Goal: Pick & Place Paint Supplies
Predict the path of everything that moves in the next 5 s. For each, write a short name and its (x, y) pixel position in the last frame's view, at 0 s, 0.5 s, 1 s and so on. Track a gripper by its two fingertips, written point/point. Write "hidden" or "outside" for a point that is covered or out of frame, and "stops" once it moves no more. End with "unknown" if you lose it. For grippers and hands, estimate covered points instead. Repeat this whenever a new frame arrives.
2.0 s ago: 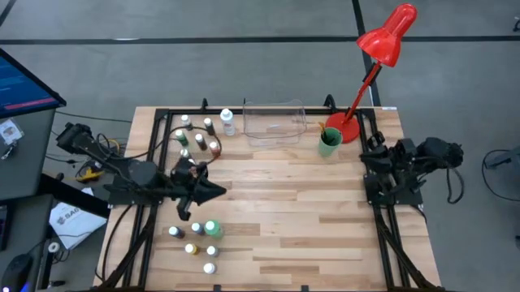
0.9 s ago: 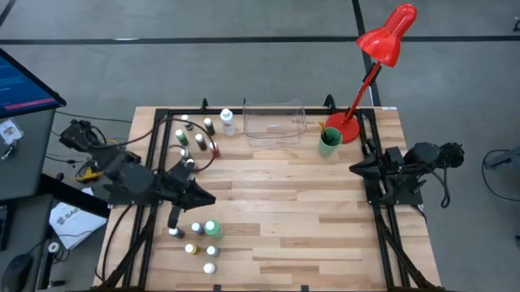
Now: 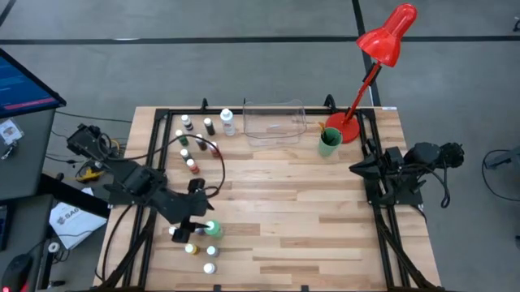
large green paint bottle: (214, 229) (214, 229) (214, 229) (216, 223) (218, 218) (220, 213) (245, 182) (265, 145) (282, 121) (287, 112) (287, 109)
robot's left gripper: (213, 210)/(209, 226) (215, 214)/(211, 231) (211, 219)/(208, 235) (213, 219)/(210, 233) (213, 222)/(212, 227) (222, 207)/(221, 212) (244, 176)/(245, 181) (260, 134)/(261, 139) (280, 107)/(282, 111) (287, 103)/(289, 107) (286, 101)/(288, 105)

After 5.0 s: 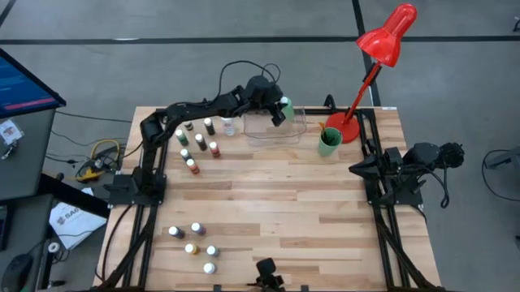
robot's left gripper: (286, 101)/(288, 105) (287, 103)/(289, 107) (289, 105)/(290, 109) (288, 106)/(289, 110) (287, 105)/(290, 110) (289, 99)/(294, 108) (259, 96)/(266, 111) (189, 90)/(203, 98) (182, 101)/(196, 105) (179, 109)/(193, 113) (179, 115)/(192, 119)

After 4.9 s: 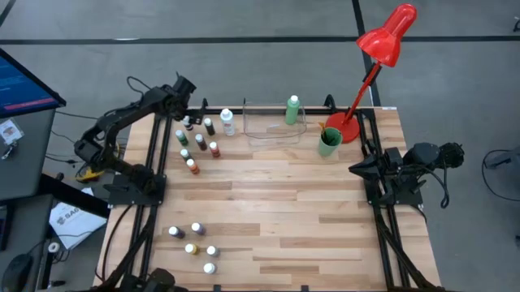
small purple paint bottle: (187, 122) (187, 122) (187, 122) (188, 122) (191, 117) (207, 98) (237, 89) (255, 98) (254, 105) (253, 111) (254, 114)
robot's left gripper: (179, 115)/(192, 118) (180, 116)/(192, 119) (182, 119)/(192, 122) (184, 119)/(189, 120) (187, 115)/(191, 116) (199, 94)/(203, 94) (230, 80)/(233, 81) (252, 98)/(255, 100) (252, 108)/(255, 110) (251, 109)/(253, 112) (252, 112)/(254, 115)

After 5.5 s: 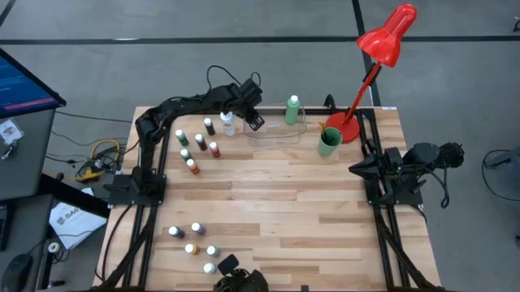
small black paint bottle: (210, 127) (210, 127) (210, 127) (210, 127) (210, 127) (210, 127) (210, 127) (210, 127) (210, 127) (210, 127) (214, 110)
robot's left gripper: (252, 113)/(254, 116) (250, 112)/(253, 115) (249, 113)/(252, 116) (249, 112)/(253, 117) (248, 108)/(253, 114) (232, 92)/(238, 100) (197, 108)/(204, 113) (201, 114)/(210, 120) (206, 120)/(214, 126) (206, 121)/(210, 124) (206, 119)/(209, 121)

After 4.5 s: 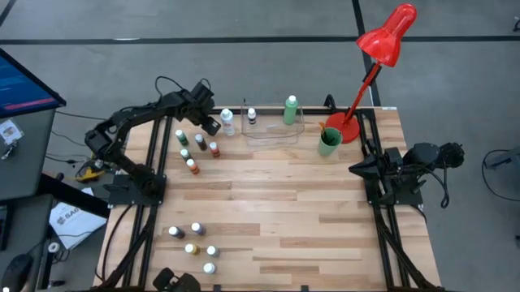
small black paint bottle: (210, 127) (214, 110) (219, 93) (236, 98) (255, 115) (250, 121) stops
robot's left gripper: (206, 121)/(210, 124) (206, 119)/(209, 121) (208, 89)/(211, 91) (240, 90)/(243, 93) (252, 111)/(255, 114) (246, 115)/(249, 118) (249, 116)/(251, 119) stops

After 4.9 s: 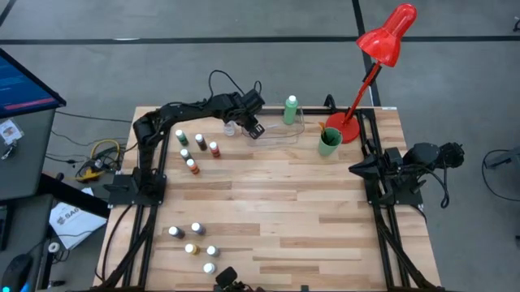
small dark brown paint bottle: (201, 142) (201, 142) (201, 142) (201, 142) (201, 142) (201, 142) (201, 142) (201, 142) (201, 138) (207, 126) (219, 107)
robot's left gripper: (250, 119)/(252, 122) (250, 119)/(253, 123) (247, 114)/(254, 121) (220, 106)/(227, 114) (192, 132)/(201, 138) (196, 132)/(205, 137) (197, 135)/(205, 141) (199, 136)/(203, 139) (199, 135)/(202, 136) (197, 123)/(201, 124) (214, 103)/(217, 103)

